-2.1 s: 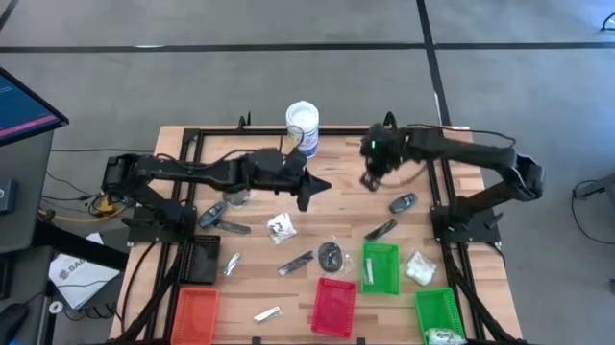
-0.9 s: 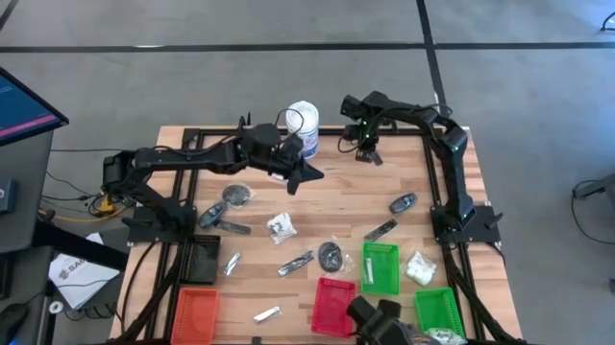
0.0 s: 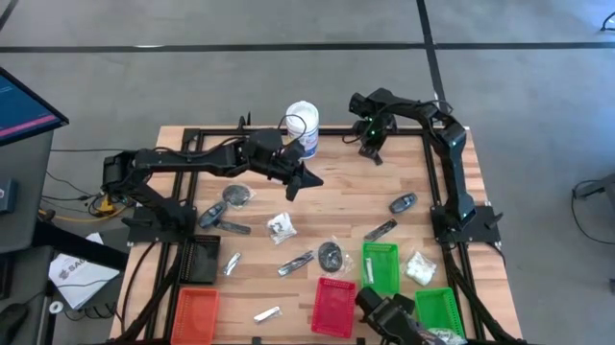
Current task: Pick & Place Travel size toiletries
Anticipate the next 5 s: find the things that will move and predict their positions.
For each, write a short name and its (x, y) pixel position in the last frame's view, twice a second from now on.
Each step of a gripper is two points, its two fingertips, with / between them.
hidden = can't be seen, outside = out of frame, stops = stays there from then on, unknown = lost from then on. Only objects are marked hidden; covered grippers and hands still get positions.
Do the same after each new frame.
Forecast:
robot's right gripper: (376, 151)/(376, 151) (377, 152)/(377, 152) (380, 153)/(380, 153) (379, 155)/(379, 155) (377, 156)/(377, 156) (381, 165)/(381, 165) (372, 174)/(372, 174) (369, 180)/(369, 180) (364, 200)/(364, 200) (332, 201)/(332, 201) (344, 193)/(344, 193)

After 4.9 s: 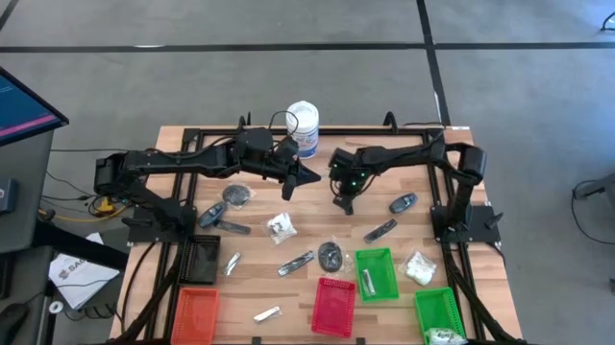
green plastic basket: (377, 275) (377, 275) (377, 275) (377, 275) (377, 275) (377, 279) (379, 288) (391, 302) (402, 314) stops
small wrapped white tube: (368, 282) (368, 282) (368, 282) (368, 282) (368, 282) (368, 285) (369, 292) (385, 307) (398, 319) (400, 322) (399, 324)
robot's left gripper: (321, 179)/(321, 179) (321, 179)/(321, 179) (321, 184)/(321, 184) (324, 189)/(324, 189) (324, 189)/(325, 189) (325, 192)/(325, 192) (325, 195)/(325, 195) (324, 199)/(324, 199) stops
robot's right gripper: (343, 196)/(343, 196) (336, 207)/(336, 207) (346, 220)/(346, 220) (379, 245)/(379, 244) (378, 259)/(379, 243) (383, 276)/(381, 259) (390, 283)/(388, 270) (397, 283)/(397, 282) (408, 291)/(408, 290) (410, 295)/(409, 291) (409, 295)/(405, 284)

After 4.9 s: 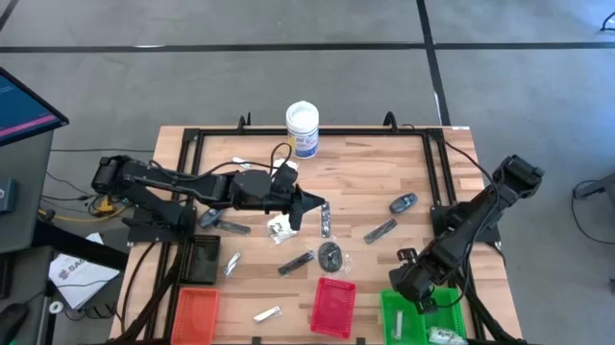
red plastic basket: (333, 307) (333, 307) (333, 307) (333, 307) (333, 307) (333, 307) (335, 307) (339, 309) (344, 309) (350, 310) (356, 311)
robot's left gripper: (325, 201)/(325, 201) (325, 202)/(325, 202) (325, 205)/(325, 205) (297, 211)/(297, 211) (281, 229)/(281, 229) (274, 240)/(274, 240) stops
robot's right gripper: (409, 296)/(406, 286) (404, 284)/(401, 271) (354, 280)/(354, 279) (332, 301)/(332, 301) (327, 313)/(327, 313) (338, 316)/(338, 316) (347, 317)/(347, 317) (359, 315)/(359, 315) (350, 309)/(350, 309) (363, 317)/(363, 317) (371, 319)/(371, 319)

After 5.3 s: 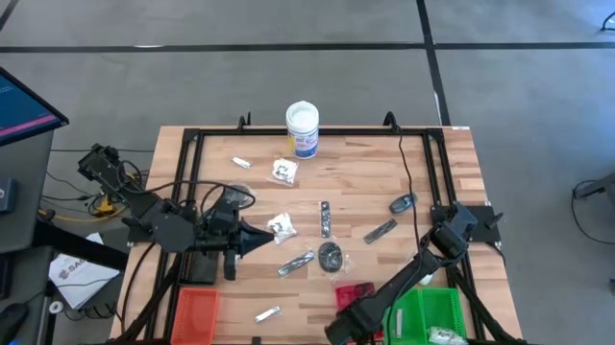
robot's left gripper: (274, 236)/(274, 236) (274, 236)/(274, 236) (274, 236)/(274, 236) (274, 236)/(274, 236) (278, 230)/(278, 230) (288, 224)/(288, 224) (301, 199)/(301, 199) (311, 190)/(311, 190) (319, 205)/(319, 205) (314, 210)/(314, 210) (323, 209)/(323, 209)
robot's right gripper: (374, 322)/(374, 322) (376, 321)/(376, 321) (367, 314)/(367, 314) (352, 296)/(352, 296) (329, 268)/(329, 268) (323, 268)/(323, 268) (326, 246)/(326, 246) (340, 218)/(340, 218) (335, 209)/(335, 209) (341, 208)/(341, 208) (348, 213)/(348, 213)

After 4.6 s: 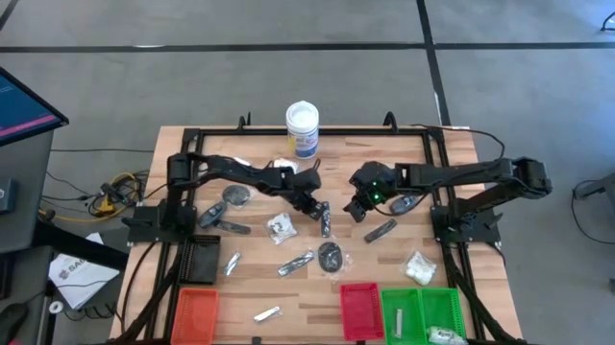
robot's left gripper: (315, 211)/(315, 211) (324, 213)/(324, 213) (332, 222)/(332, 222) (336, 224)/(336, 224) (328, 232)/(328, 232) (329, 243)/(329, 243) (315, 238)/(315, 238) (301, 223)/(301, 223) (313, 207)/(313, 207) (318, 215)/(318, 215) (318, 216)/(318, 216)
robot's right gripper: (344, 210)/(344, 210) (348, 213)/(348, 213) (350, 216)/(350, 216) (350, 213)/(350, 213) (351, 204)/(351, 204) (351, 203)/(351, 203) (351, 204)/(351, 204) (346, 210)/(346, 210) (346, 211)/(346, 211) (335, 221)/(335, 221) (321, 216)/(321, 216)

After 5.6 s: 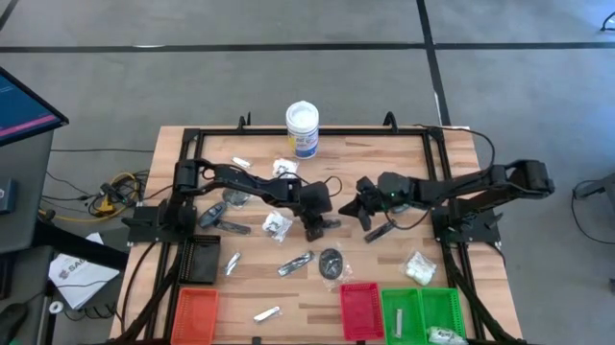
robot's left gripper: (322, 227)/(322, 227) (321, 219)/(321, 219) (305, 232)/(305, 232) (306, 228)/(306, 228) (301, 218)/(301, 218) (302, 222)/(302, 222) (304, 224)/(304, 224) stops
robot's right gripper: (338, 211)/(338, 211) (338, 215)/(338, 215) (339, 219)/(341, 209) (331, 228)/(334, 215) (330, 223)/(332, 209) (331, 224)/(333, 209) (330, 226)/(332, 212) stops

